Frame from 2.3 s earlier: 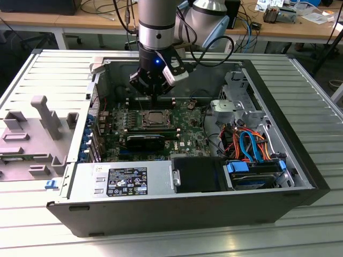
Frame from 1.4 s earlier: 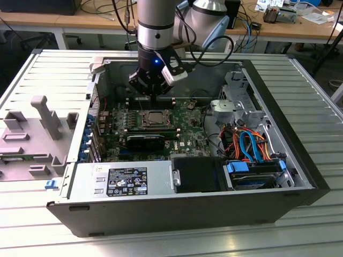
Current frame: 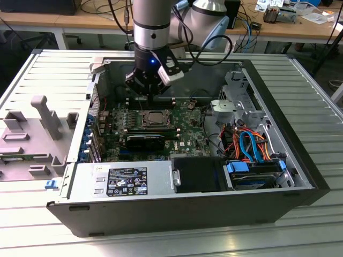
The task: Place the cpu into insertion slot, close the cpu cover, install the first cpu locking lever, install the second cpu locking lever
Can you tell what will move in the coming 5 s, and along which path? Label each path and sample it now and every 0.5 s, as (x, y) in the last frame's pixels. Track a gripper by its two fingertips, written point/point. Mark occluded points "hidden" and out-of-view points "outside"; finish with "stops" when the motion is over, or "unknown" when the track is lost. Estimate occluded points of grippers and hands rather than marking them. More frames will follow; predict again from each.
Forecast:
gripper: (150, 105)/(150, 105) (149, 105)/(149, 105) (148, 105)/(148, 105) (147, 105)/(147, 105) (146, 105)/(146, 105) (145, 105)/(145, 105) (144, 105)/(144, 105) (143, 105)/(143, 105) (142, 105)/(142, 105) stops

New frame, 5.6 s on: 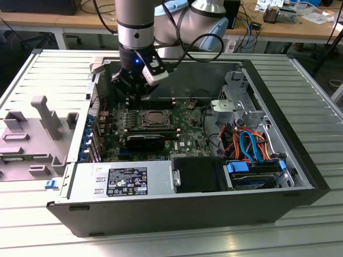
gripper: (138, 105)/(138, 105) (137, 105)/(137, 105) (136, 105)/(136, 105) (135, 105)/(135, 105) (134, 105)/(134, 105) (133, 105)/(133, 105) (133, 105)/(132, 105) (132, 105)/(132, 105) (131, 105)/(131, 105) stops

